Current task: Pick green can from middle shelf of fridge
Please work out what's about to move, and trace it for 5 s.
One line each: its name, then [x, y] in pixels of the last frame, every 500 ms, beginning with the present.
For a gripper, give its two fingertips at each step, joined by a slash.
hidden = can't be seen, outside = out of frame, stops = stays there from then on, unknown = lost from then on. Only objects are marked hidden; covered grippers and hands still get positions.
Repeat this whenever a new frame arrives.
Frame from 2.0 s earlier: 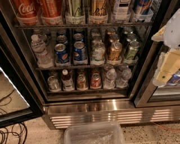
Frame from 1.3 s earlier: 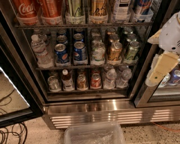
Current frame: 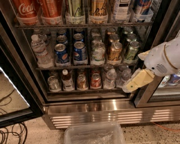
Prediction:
robot gripper: [124, 90]/[138, 56] [118, 90]/[136, 58] [112, 90]/[133, 61] [112, 88]/[135, 60] [113, 83]/[137, 58] [113, 78]/[139, 55] [114, 72]/[136, 55] [116, 69]/[135, 56] [119, 68]/[138, 56] [122, 67]/[142, 56] [122, 66]/[142, 54]

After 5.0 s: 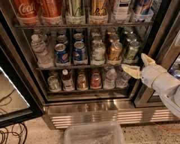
robot gripper: [122, 66]/[142, 54] [122, 63]/[141, 52] [121, 60]/[141, 49] [120, 58]/[141, 47] [120, 57]/[141, 47] [119, 57]/[141, 47] [120, 57]/[140, 48] [121, 56]/[139, 47] [122, 55]/[140, 48] [124, 54]/[142, 47] [124, 52]/[142, 47]

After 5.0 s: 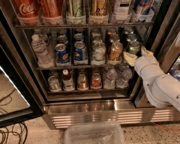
green soda can: [133, 51] [133, 51] [132, 51] [132, 51] [132, 51] [132, 51] [132, 51] [131, 51] [131, 48] [131, 43] [133, 39]
robot gripper: [124, 52]/[142, 47] [123, 52]/[142, 47] [122, 52]/[141, 47] [122, 52]/[141, 47] [121, 52]/[141, 47] [121, 52]/[141, 46] [123, 51]/[140, 46] [123, 51]/[140, 46] [124, 47]/[140, 43] [124, 42]/[141, 38] [125, 37]/[142, 33]

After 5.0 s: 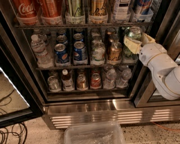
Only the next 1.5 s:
green soda can: [133, 39] [127, 45] [128, 50] [130, 53]
robot gripper: [125, 37]/[142, 33] [120, 43]/[136, 37] [121, 48]/[138, 42] [123, 51]/[139, 45]

